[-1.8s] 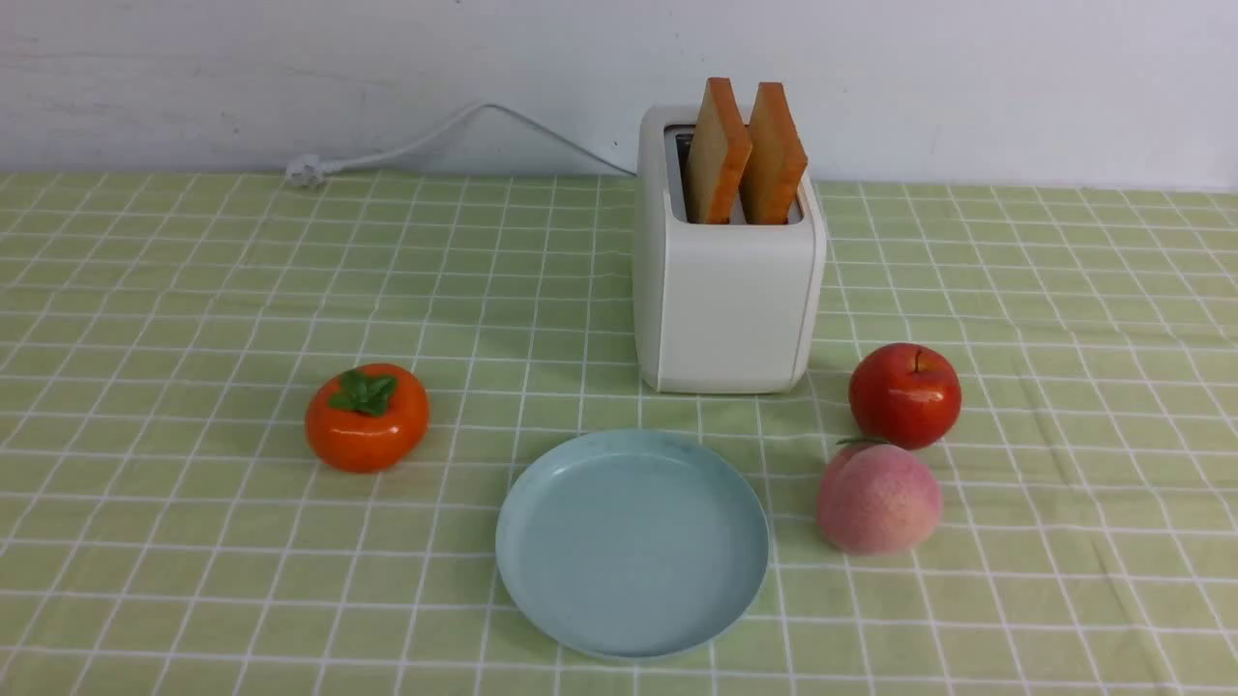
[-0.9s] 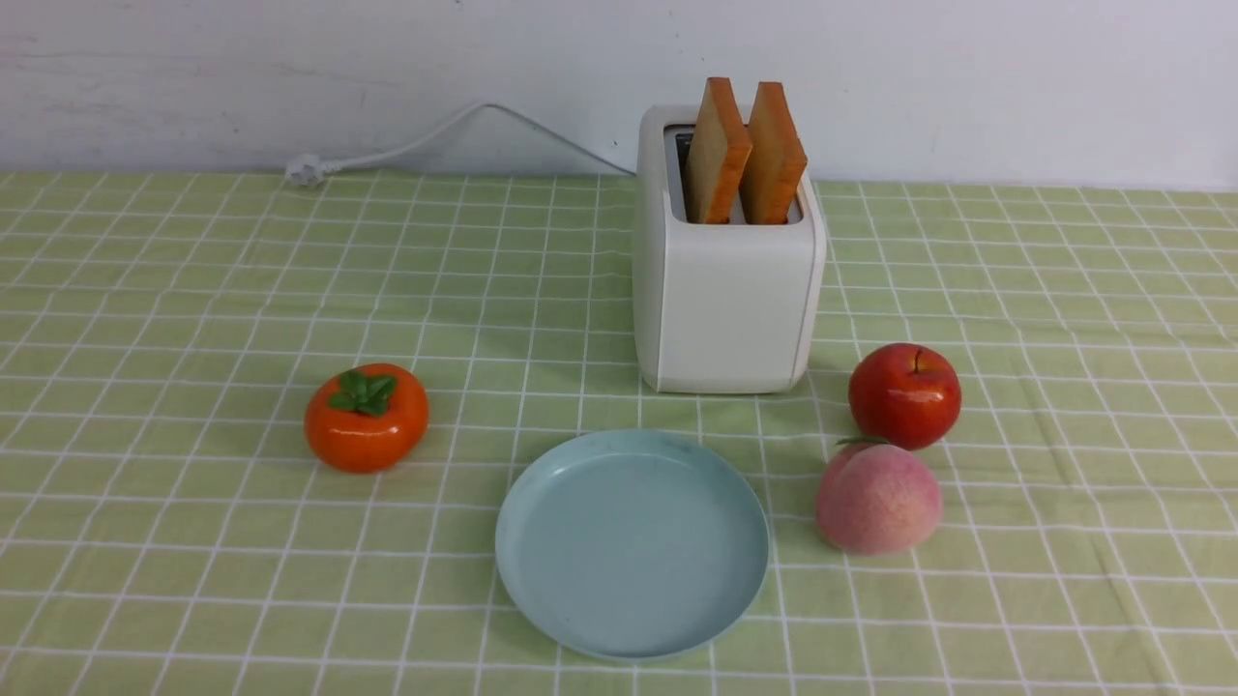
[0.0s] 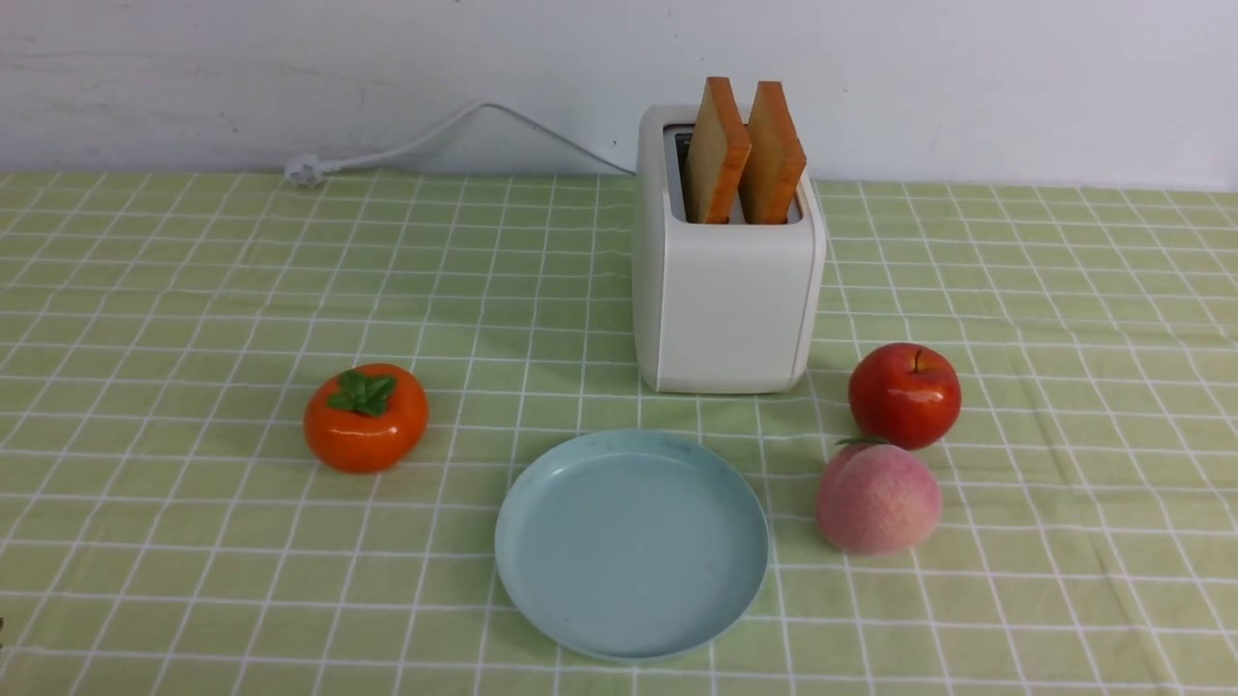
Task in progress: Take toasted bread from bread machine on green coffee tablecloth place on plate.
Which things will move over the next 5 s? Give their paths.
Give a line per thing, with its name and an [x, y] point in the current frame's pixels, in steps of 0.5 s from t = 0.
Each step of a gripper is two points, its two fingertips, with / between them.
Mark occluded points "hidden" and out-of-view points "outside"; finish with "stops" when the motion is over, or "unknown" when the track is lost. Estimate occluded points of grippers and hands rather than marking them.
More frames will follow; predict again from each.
slice of toast: [718, 164] [718, 164] [718, 164] [718, 164] [720, 164] [723, 164] [737, 137] [783, 97] [741, 304] [697, 501] [682, 519]
robot's left gripper: outside [6, 543]/[6, 543] [349, 346]/[349, 346] [654, 211]/[654, 212] [695, 173]/[760, 181] [706, 156]/[761, 167] [703, 153]/[716, 155] outside [679, 414]/[694, 419] [673, 463]/[688, 463] [630, 494]/[675, 490]

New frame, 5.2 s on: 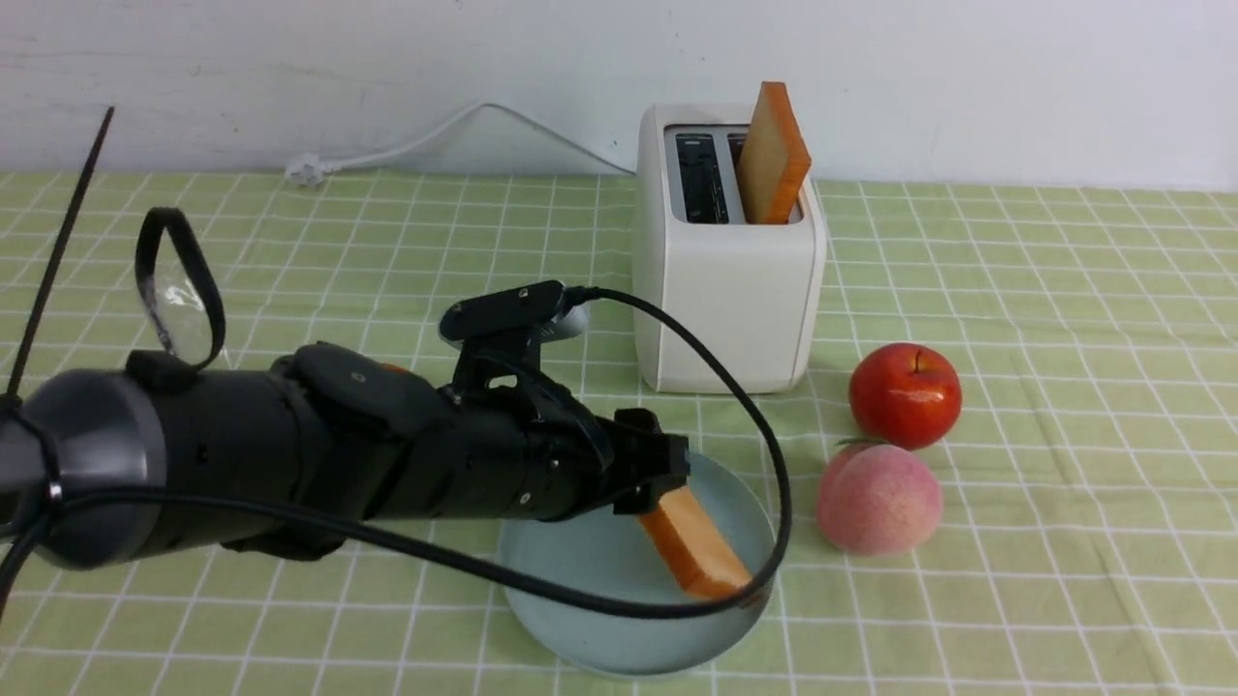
slice of toast: [673, 524] [629, 566] stops
slice of toast: [772, 166] [772, 166] [772, 166] [772, 166] [771, 163] [751, 192] [665, 408] [615, 509] [643, 537] [652, 543] [652, 543]
robot's left gripper: [608, 469]/[677, 464] [546, 446]/[630, 449] [426, 487]/[426, 487] [252, 602]/[252, 602] [213, 559]/[213, 559] [212, 558]/[212, 558] [211, 557]/[211, 557] [213, 558]/[213, 559] [224, 570]/[225, 571] [259, 610]/[260, 611] [261, 613]/[263, 614]
robot's right gripper: outside outside [1049, 319]/[1053, 318] [778, 118]/[816, 115] [751, 164]/[803, 152] [784, 54]/[801, 52] [765, 322]/[780, 322] [634, 447]/[652, 454] [771, 370]/[826, 387] [1214, 512]/[1217, 511] outside

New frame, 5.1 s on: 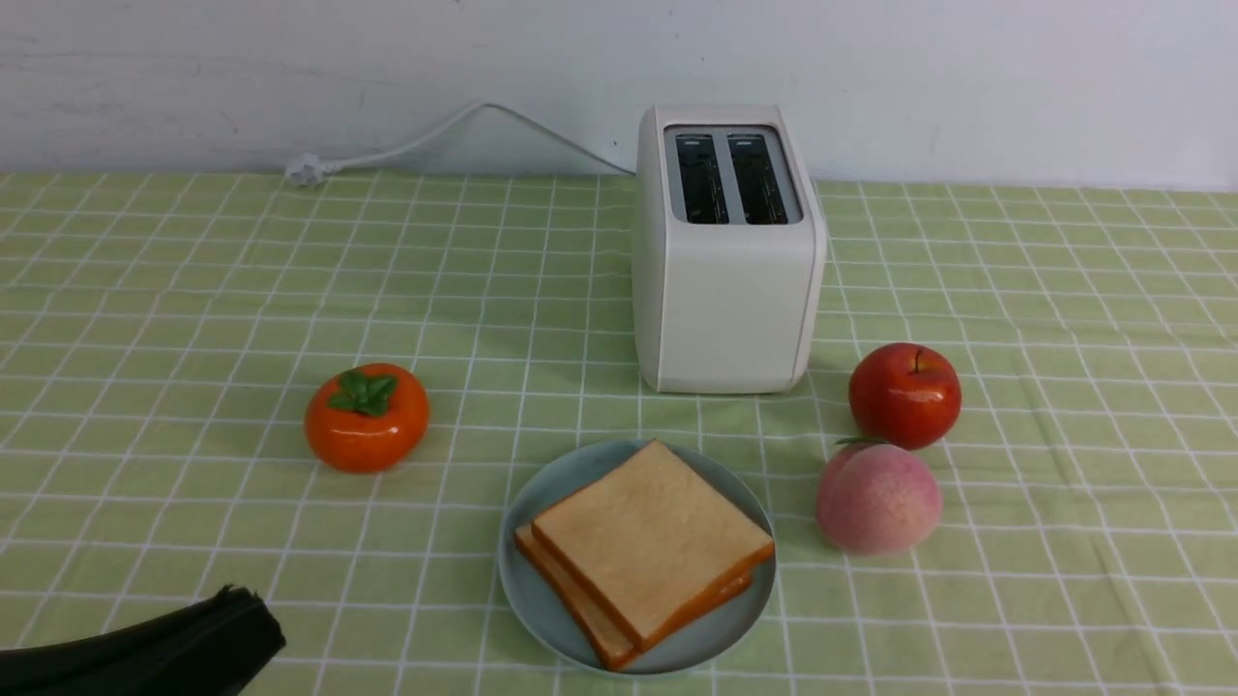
robot's left gripper: [261, 612]/[263, 614] [260, 611]/[265, 615] [262, 615]/[268, 619] [261, 614]/[269, 620] [247, 597]/[256, 604] [228, 587]/[228, 587] [65, 598]/[65, 598] outside stops

